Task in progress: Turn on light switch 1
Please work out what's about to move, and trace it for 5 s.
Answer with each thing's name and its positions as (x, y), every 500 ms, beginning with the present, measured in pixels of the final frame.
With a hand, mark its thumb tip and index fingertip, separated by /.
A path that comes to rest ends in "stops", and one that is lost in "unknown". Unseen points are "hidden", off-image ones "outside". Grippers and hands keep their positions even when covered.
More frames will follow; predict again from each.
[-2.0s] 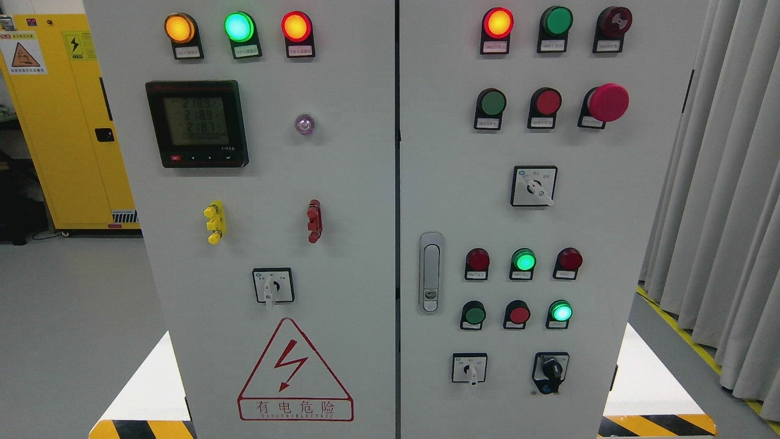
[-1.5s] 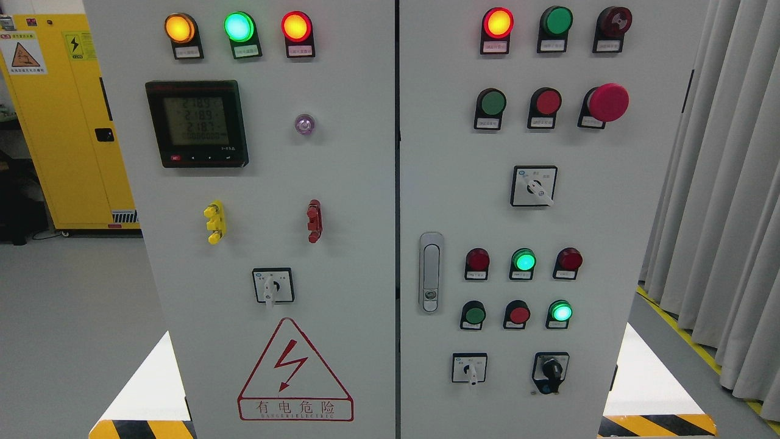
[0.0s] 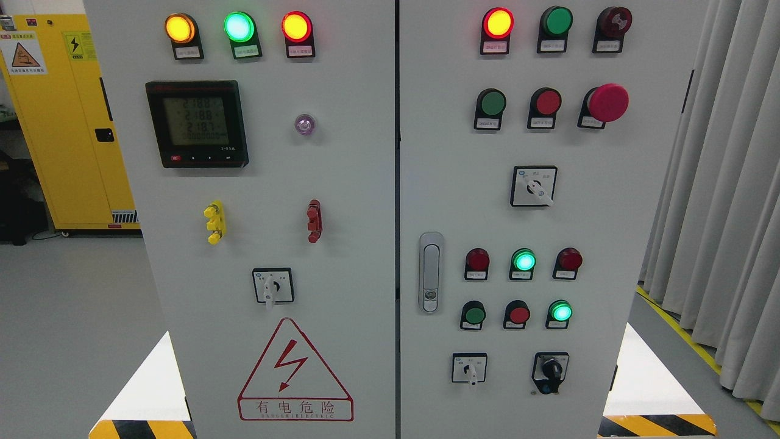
grey five-fingered robot hand: outside outside outside outside outside outside (269, 399)/(253, 403) (273, 370)/(257, 377) (278, 342)/(260, 351) (281, 322)/(262, 332) (281, 315)/(263, 325)

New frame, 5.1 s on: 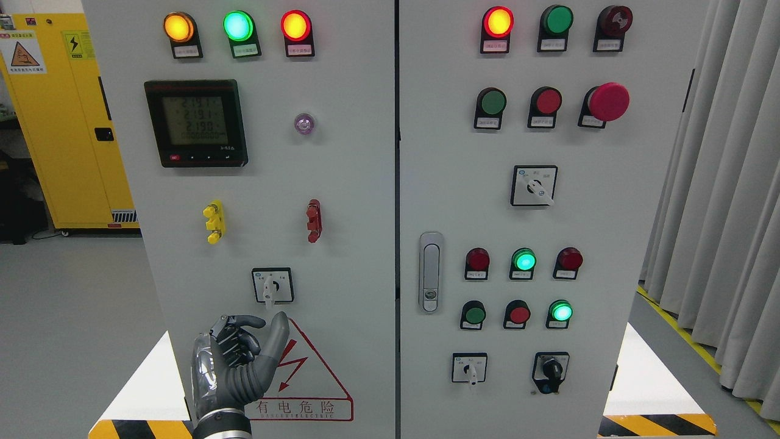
grey five-fingered robot hand: (282, 313)/(263, 323) (279, 304)/(261, 316) (279, 300)/(261, 312) (280, 295)/(263, 306) (281, 292)/(264, 304) (281, 289)/(264, 303) stops

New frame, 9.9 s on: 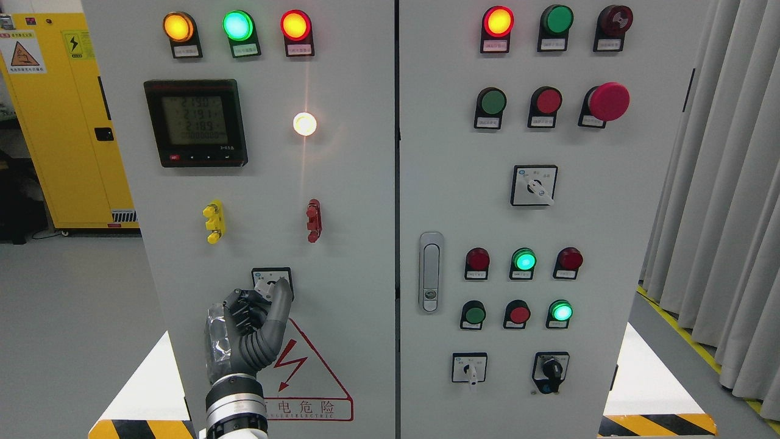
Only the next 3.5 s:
grey five-fingered robot hand: (283, 279)/(269, 302) (281, 291)/(269, 312) (274, 336)/(263, 352) (261, 411)/(249, 423) outside outside outside outside

